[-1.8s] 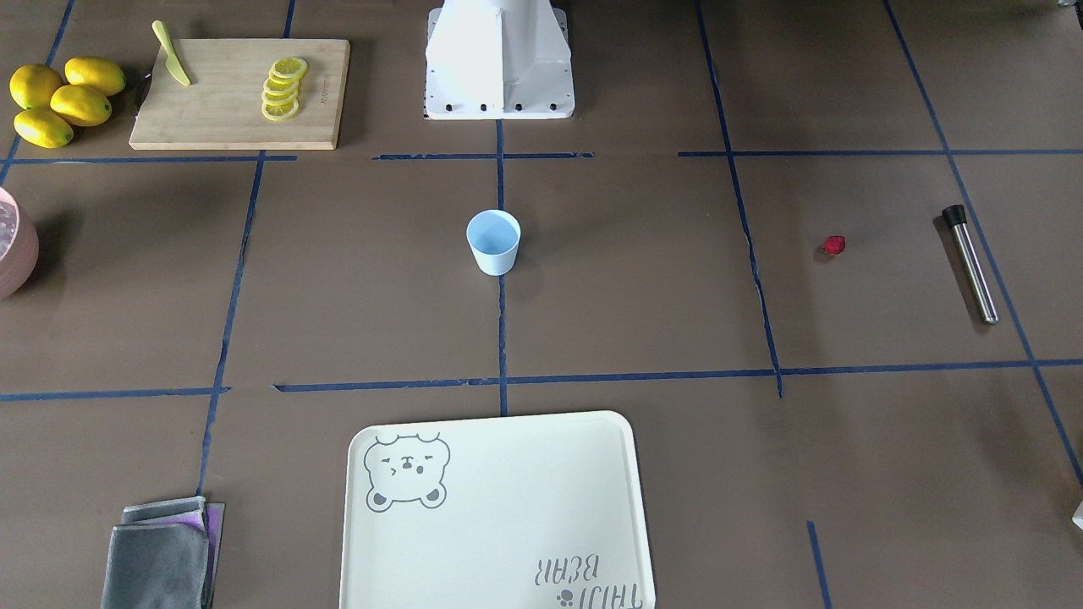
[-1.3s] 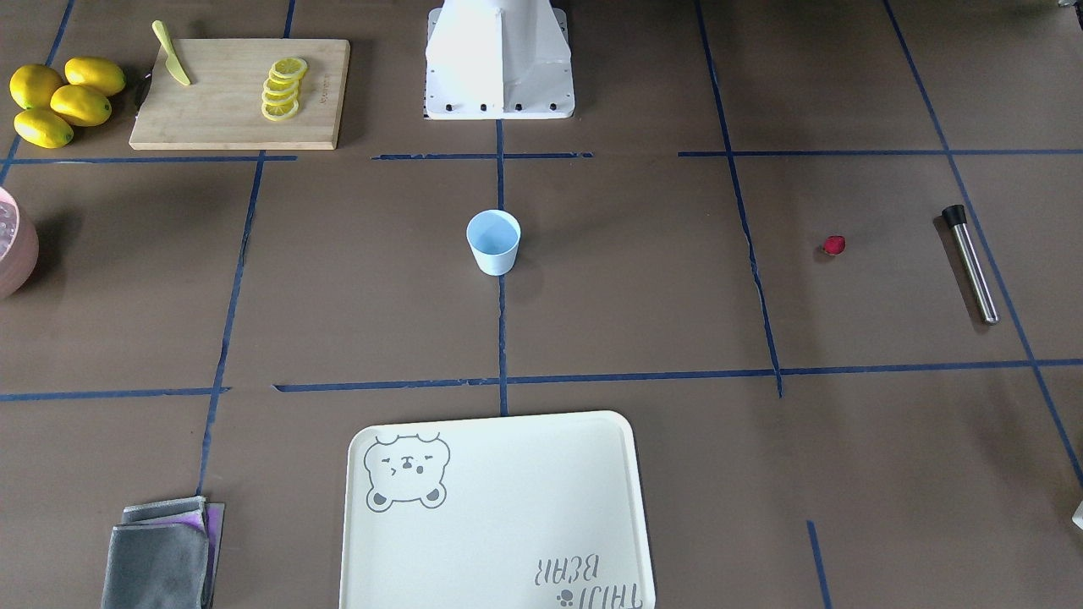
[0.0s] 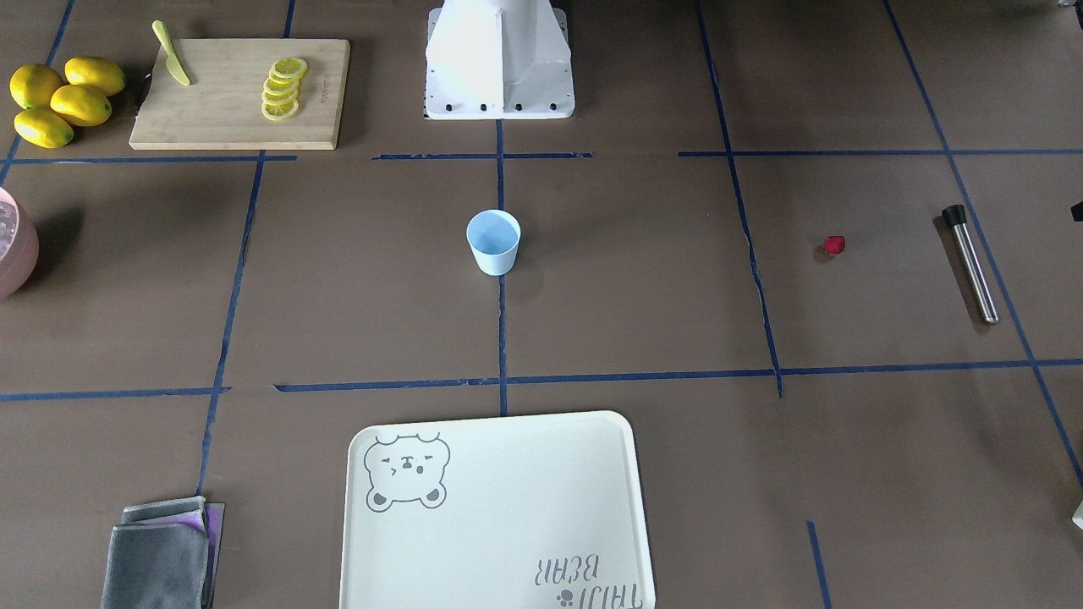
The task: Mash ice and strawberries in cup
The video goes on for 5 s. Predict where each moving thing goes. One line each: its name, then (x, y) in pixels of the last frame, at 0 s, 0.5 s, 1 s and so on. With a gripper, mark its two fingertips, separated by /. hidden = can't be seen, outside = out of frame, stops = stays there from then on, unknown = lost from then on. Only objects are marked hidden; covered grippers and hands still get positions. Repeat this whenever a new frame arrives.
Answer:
robot's right gripper: outside outside outside outside outside outside outside outside (27, 223)/(12, 218) (212, 227)/(198, 223) (431, 211)/(416, 207)

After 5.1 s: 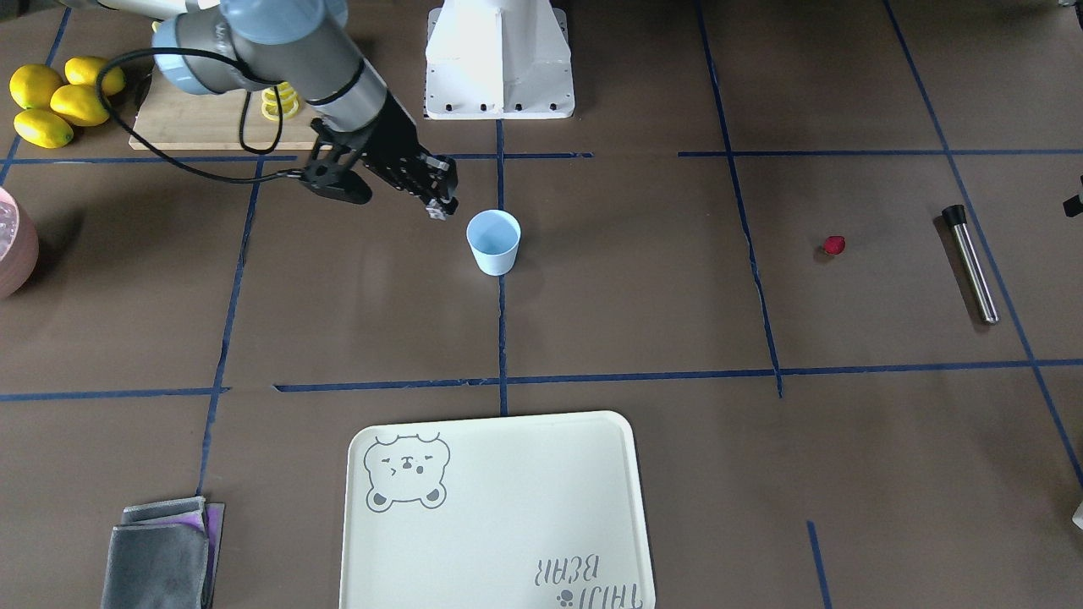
robot's right gripper: (451, 210)/(436, 207) (507, 213)/(493, 210) (507, 221)/(490, 218) (492, 236)/(455, 226) (305, 254)/(264, 244) (77, 240)/(14, 234) outside outside outside outside outside

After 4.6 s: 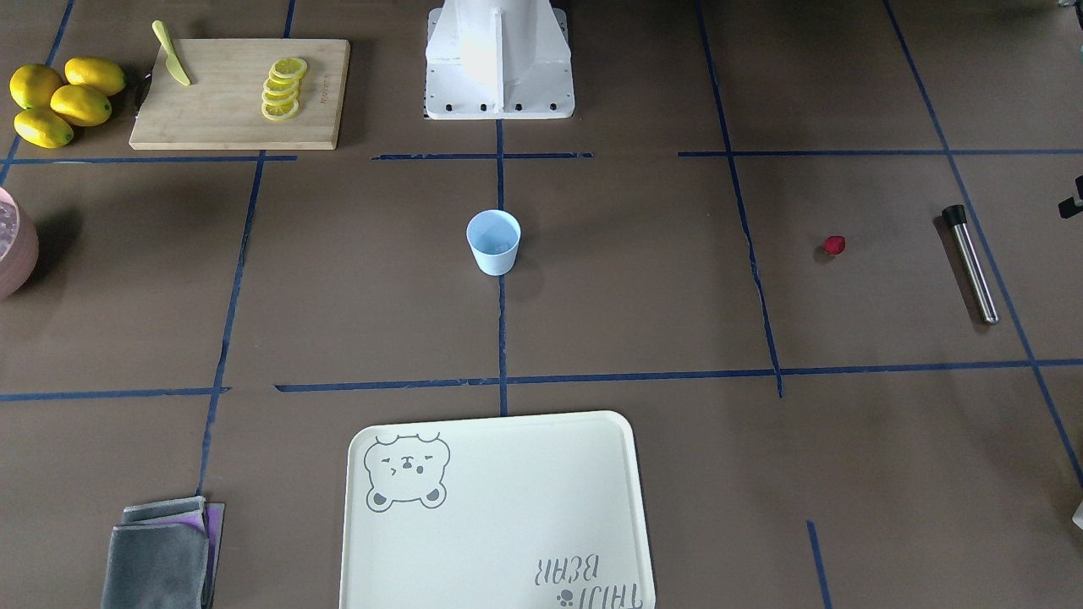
clear ice cube: hidden hidden hidden (90, 232) (241, 226) (409, 219) hidden hidden hidden hidden hidden
robot's right gripper: outside outside outside (69, 233)/(50, 235) (289, 221)/(273, 221) (464, 216)/(448, 216) (500, 221)/(484, 221) (506, 221)/(474, 219) (441, 228)/(395, 224) (213, 221)/(159, 217) (4, 215)/outside

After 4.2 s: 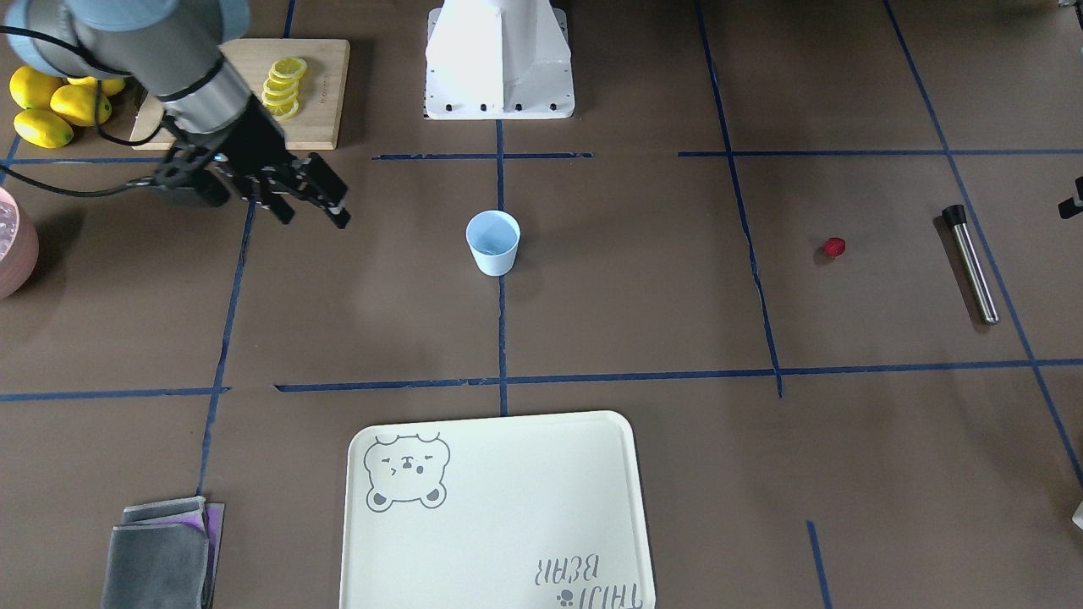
robot's right gripper: (353, 226)/(302, 222) (105, 216)/(46, 213) outside outside outside outside outside outside outside (44, 236)/(27, 234) (320, 223)/(305, 223)

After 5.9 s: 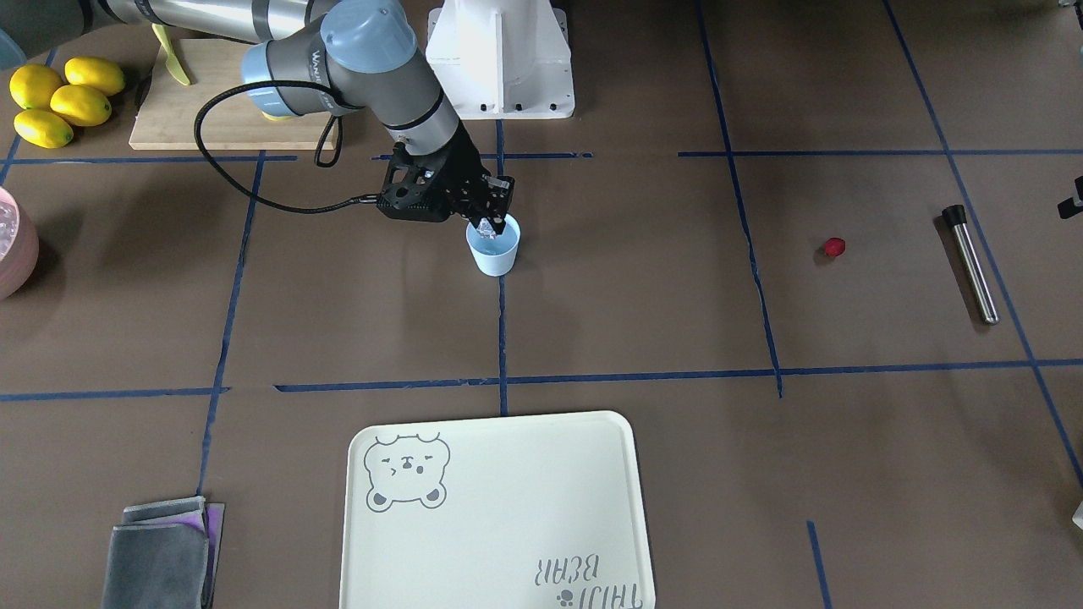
red strawberry: (834, 247) (834, 247) (834, 247) (834, 247) (834, 247) (834, 247) (834, 247) (834, 247) (824, 243) (771, 234) (603, 212)
robot's left gripper: outside/(1063, 213) outside/(1061, 213) (1044, 244)/(987, 234) (909, 253)/(858, 250) (854, 247)/(806, 249) (852, 244)/(803, 246) (851, 244)/(807, 247) (852, 248)/(811, 251) (832, 249)/(816, 250) (753, 237)/(737, 236) (588, 208)/(571, 205)
robot's right gripper: (499, 231)/(483, 229) (508, 232)/(473, 229) (433, 231)/(378, 226) (308, 250)/(250, 248) (296, 253)/(237, 252) (295, 254)/(237, 252) (294, 253)/(235, 251) (292, 250)/(233, 248) (289, 250)/(231, 248) (261, 260)/(202, 256) (207, 272)/(146, 269)

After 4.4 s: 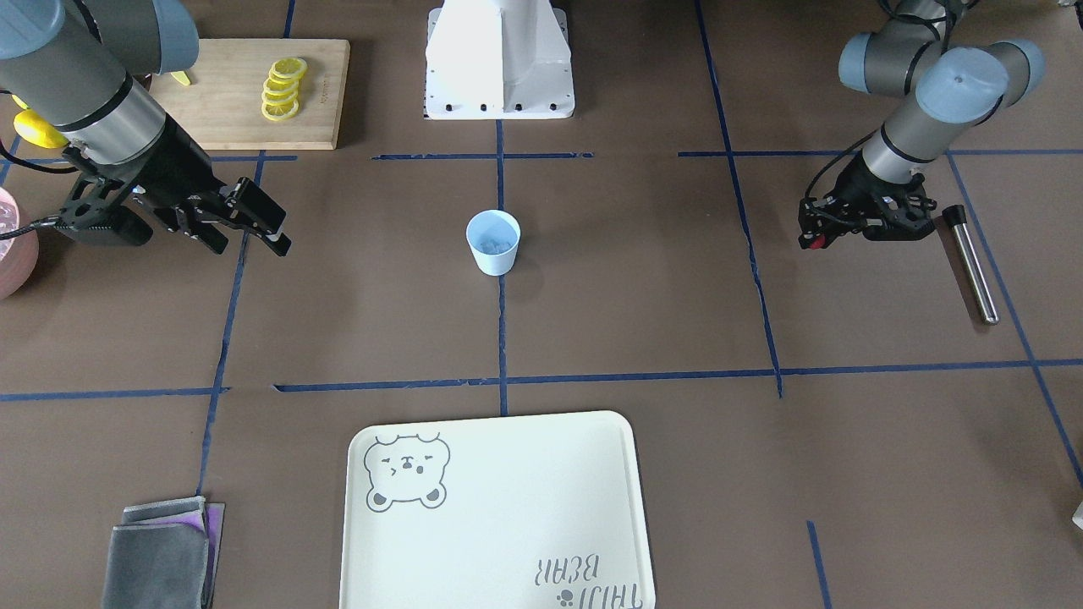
red strawberry: (816, 240) (647, 218) (525, 211) (505, 236) (496, 247) stops
robot's left gripper: (788, 240)/(772, 239) (630, 214)/(613, 212) (521, 212)/(503, 209) (509, 218)/(491, 216) (520, 218)/(481, 212) (596, 229)/(548, 221) (801, 262)/(751, 252) (999, 269)/(945, 259) (1048, 278)/(996, 272) (1026, 289)/(978, 287) (997, 289)/(951, 286)
robot's right gripper: (273, 256)/(215, 252) (219, 269)/(158, 266) (190, 277)/(128, 274) (186, 276)/(124, 273) (185, 276)/(123, 273) (175, 278)/(113, 274) (143, 282)/(79, 278) (83, 294)/(16, 292) (50, 293)/outside stops

